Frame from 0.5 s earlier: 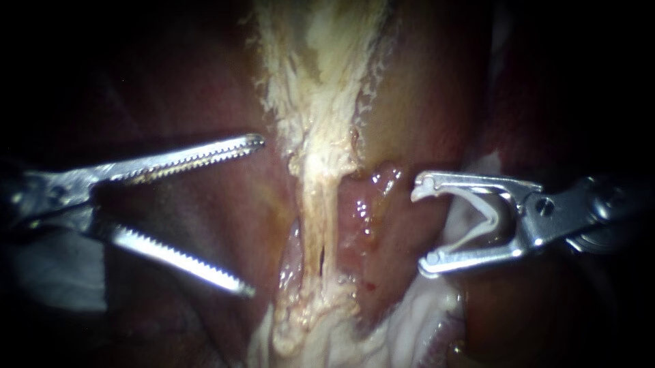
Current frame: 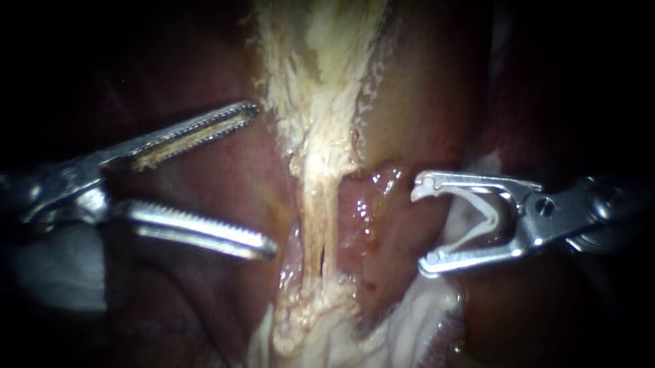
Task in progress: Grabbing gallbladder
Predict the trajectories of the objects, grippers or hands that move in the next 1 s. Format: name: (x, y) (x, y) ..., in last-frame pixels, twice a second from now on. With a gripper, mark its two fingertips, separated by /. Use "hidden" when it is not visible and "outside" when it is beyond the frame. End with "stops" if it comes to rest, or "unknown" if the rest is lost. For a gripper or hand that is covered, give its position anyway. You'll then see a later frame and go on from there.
pale yellow gallbladder: (322, 78) (331, 76) (336, 75)
left gripper: (256, 108)/(274, 250) (303, 108)/(339, 197) (320, 130)/(326, 140)

